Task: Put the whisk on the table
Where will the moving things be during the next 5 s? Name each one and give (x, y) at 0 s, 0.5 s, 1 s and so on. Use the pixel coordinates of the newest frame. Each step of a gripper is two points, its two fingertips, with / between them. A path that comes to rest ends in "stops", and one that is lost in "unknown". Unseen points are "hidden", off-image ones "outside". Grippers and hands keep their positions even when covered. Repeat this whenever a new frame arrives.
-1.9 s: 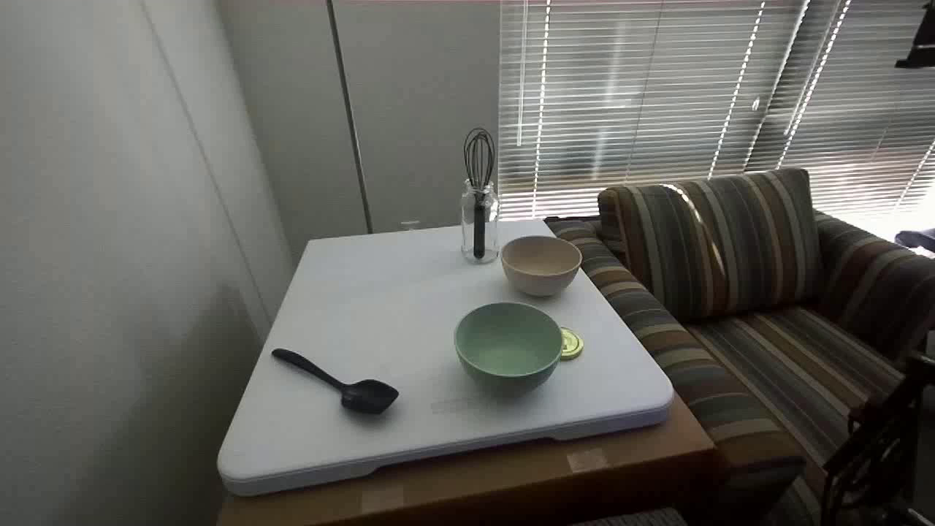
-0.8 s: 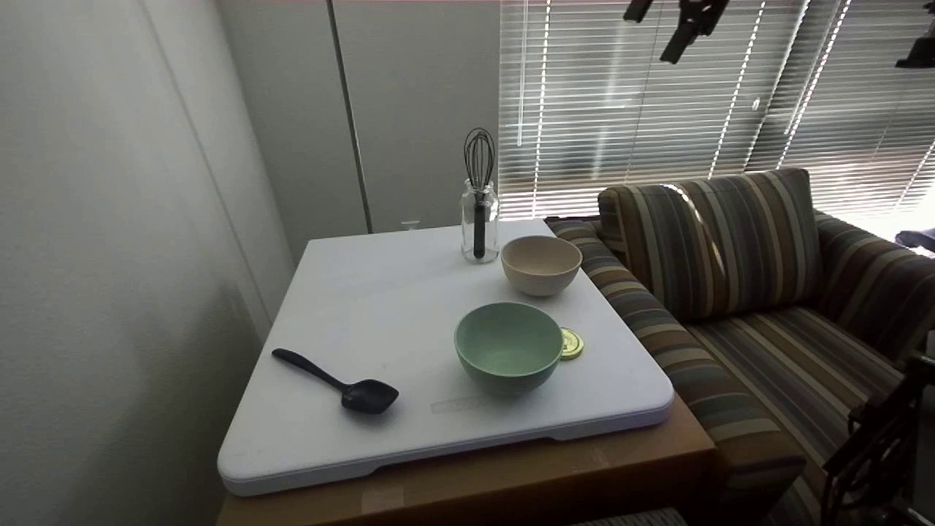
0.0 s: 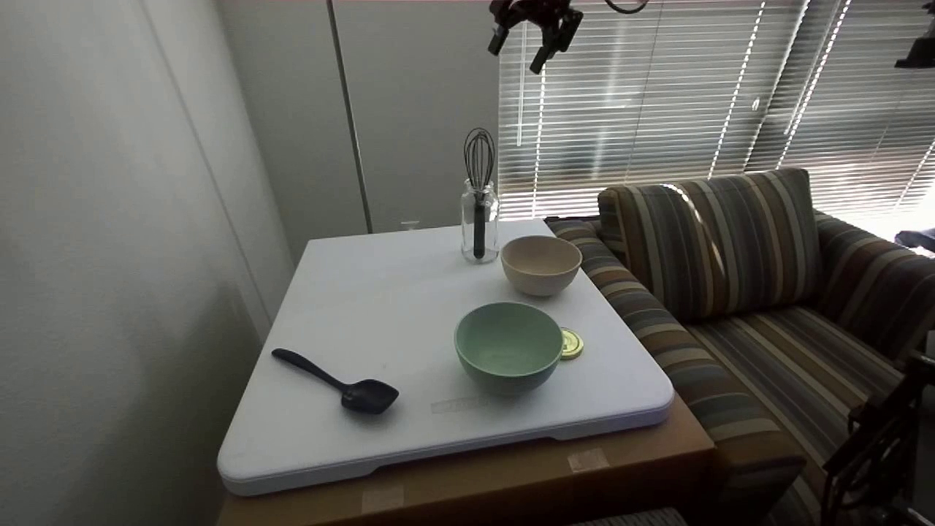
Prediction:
gripper: (533, 69)/(496, 53) (521, 91)/(484, 77) (527, 106)/(490, 94) (523, 146)/(487, 139) (503, 151)/(470, 152) (498, 137)/(469, 144) (495, 126)/(472, 130) (497, 132)/(480, 134) (490, 135)/(484, 135) (480, 138)/(479, 138) (472, 135)/(471, 135)

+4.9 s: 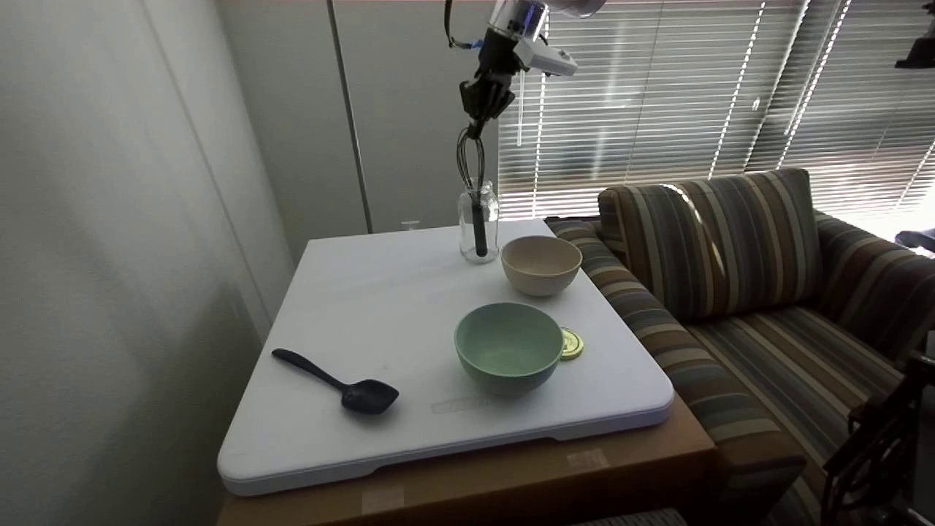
black whisk: (475, 190) (466, 163) (457, 139) (446, 130) (435, 121) (444, 157) (453, 193) (459, 228) (423, 246) (387, 265) (386, 276)
gripper: (473, 136)/(472, 136) (465, 115)/(465, 115) (456, 80)/(455, 80) (442, 47)/(441, 47) (435, 49)/(434, 49) (453, 115)/(452, 115) (482, 172)/(481, 171) (441, 133)/(440, 131) (385, 147)/(384, 146) (393, 194)/(392, 193) (415, 211)/(414, 211)

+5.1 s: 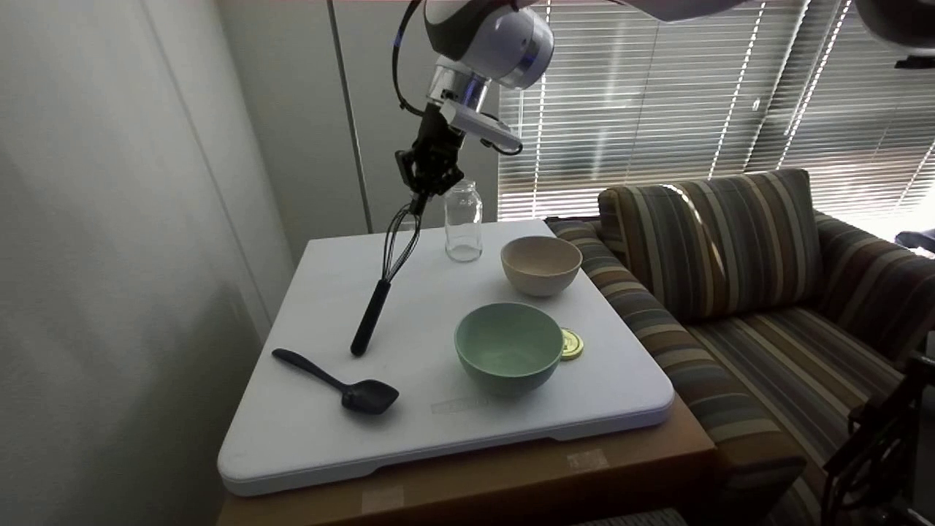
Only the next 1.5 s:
black whisk: (387, 278) (384, 290) (387, 295) (390, 300)
gripper: (416, 213)/(415, 213) (428, 211)/(407, 212) (410, 149)/(368, 150) (393, 89)/(346, 87)

